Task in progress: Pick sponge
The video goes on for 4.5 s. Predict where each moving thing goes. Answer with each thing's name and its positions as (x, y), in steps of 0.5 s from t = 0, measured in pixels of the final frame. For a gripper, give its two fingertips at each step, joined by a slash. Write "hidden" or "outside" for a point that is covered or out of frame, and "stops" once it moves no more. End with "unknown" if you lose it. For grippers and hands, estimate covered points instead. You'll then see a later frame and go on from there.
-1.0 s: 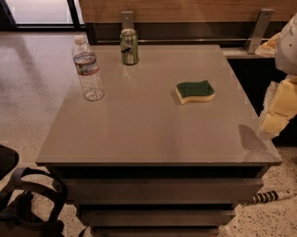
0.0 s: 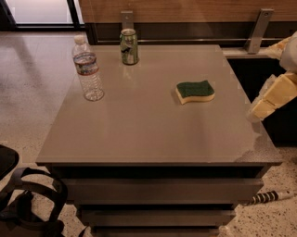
green and yellow sponge: (195, 92) (195, 92) (195, 92) (195, 92) (195, 92) (194, 93) (190, 95) (187, 96) stops
robot gripper: (251, 119)/(264, 52) (235, 113)/(252, 56) (220, 108)/(241, 59) (206, 105)/(229, 63) (195, 107)/(215, 69) (187, 110)/(205, 76) (183, 108)/(196, 82) (182, 105)/(193, 84) stops

